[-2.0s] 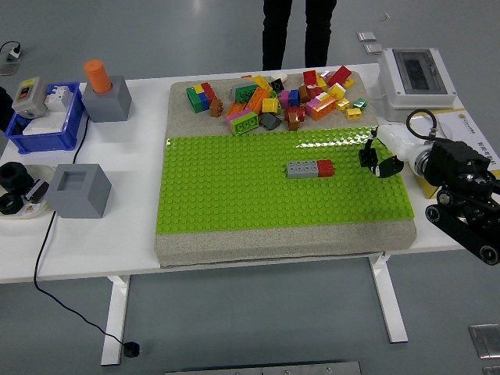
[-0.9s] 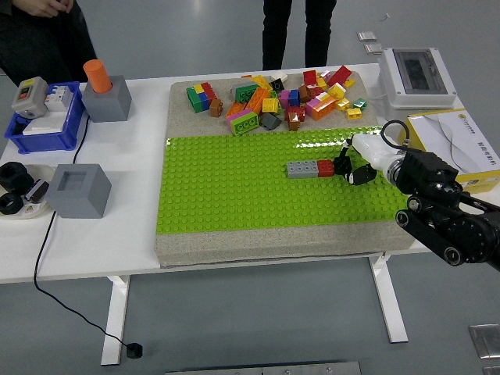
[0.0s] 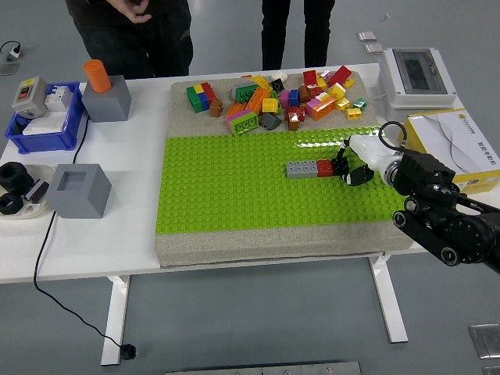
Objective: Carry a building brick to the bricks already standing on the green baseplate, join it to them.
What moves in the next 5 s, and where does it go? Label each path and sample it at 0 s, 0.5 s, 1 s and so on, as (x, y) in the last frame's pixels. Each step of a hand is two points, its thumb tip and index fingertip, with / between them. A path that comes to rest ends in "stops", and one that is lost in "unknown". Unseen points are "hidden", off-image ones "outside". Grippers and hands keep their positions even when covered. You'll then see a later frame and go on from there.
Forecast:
long dark green brick: (245, 93) (245, 93) (245, 93) (245, 93) (245, 93) (245, 93) (245, 93) (245, 93) (245, 93) (234, 46) hidden
long gray brick: (242, 88) (242, 88) (242, 88) (242, 88) (242, 88) (242, 88) (242, 88) (242, 88) (242, 89) (227, 44) hidden
small blue brick: hidden (145, 2) (148, 7) (113, 208) hidden hidden hidden hidden hidden hidden hidden
white and black robot hand: (341, 176)/(338, 158) (340, 175)/(334, 153) (348, 163)/(341, 140) (334, 175)/(339, 151) (333, 180)/(340, 159) (332, 184)/(341, 161) (331, 186)/(340, 162) (333, 173)/(337, 151) (364, 129)/(375, 108) (378, 96)/(392, 77) (381, 83)/(395, 64)
human hand on the left: (150, 16)/(141, 21) (154, 9)/(155, 30) (158, 13)/(161, 36) (105, 76)/(95, 97) (103, 133)/(99, 141) (5, 41)/(1, 48) outside (30, 41)/(23, 53) (151, 30)/(147, 39) (209, 14)/(212, 31) (216, 0)/(211, 10)
human hand on the right: (134, 2)/(134, 10) (156, 0)/(162, 3) (150, 8)/(163, 11) (191, 12)/(206, 27) (207, 22)/(213, 28) (132, 37)/(136, 44) (25, 27)/(27, 32) (210, 41)/(219, 42) (230, 72)/(237, 83) (230, 37)/(233, 58) (257, 20)/(263, 29)

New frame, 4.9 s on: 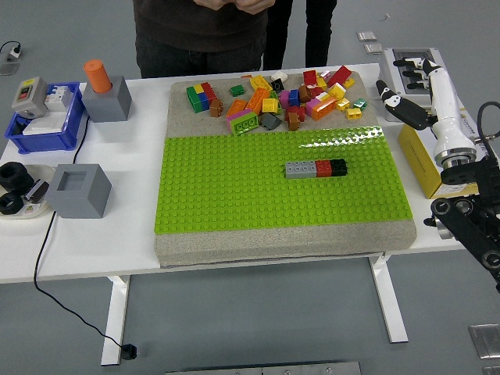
long dark green brick: hidden (353, 110) (377, 166) stops
long gray brick: hidden (182, 4) (179, 20) (220, 66) (240, 91) stops
white and black robot hand: (379, 82)/(394, 63) (388, 84)/(402, 66) (459, 66)/(475, 56) (481, 98)/(492, 85) (490, 115)/(498, 103) (498, 139)/(494, 115) (498, 148)/(486, 117) (497, 143)/(481, 99) (498, 137)/(490, 85) (484, 122)/(485, 79) (423, 134)/(429, 103)
human hand on the left: (227, 0)/(218, 9) (176, 2)/(183, 16) (180, 11)/(177, 33) (191, 28)/(189, 46) (126, 34)/(128, 45) outside outside outside outside outside outside
human hand on the right: (234, 0)/(237, 7) (352, 102)/(364, 116) (365, 143)/(380, 155) (281, 96)/(286, 110) (242, 77)/(247, 84) (57, 37)/(62, 43) outside outside outside outside outside

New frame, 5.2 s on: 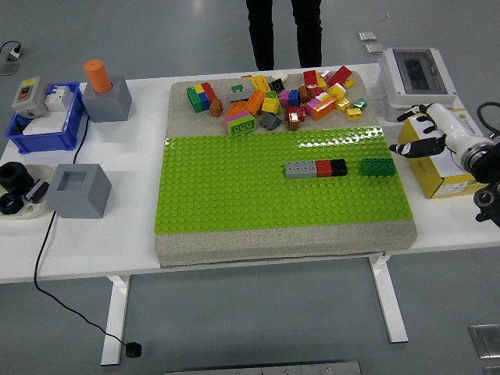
white and black robot hand: (391, 148)/(398, 120) (393, 172)/(387, 138) (390, 177)/(385, 144) (384, 179)/(382, 149) (380, 179)/(380, 151) (377, 180)/(378, 153) (370, 174)/(373, 149) (359, 165)/(366, 141) (359, 163)/(369, 139) (365, 166)/(373, 140) (366, 168)/(374, 142)

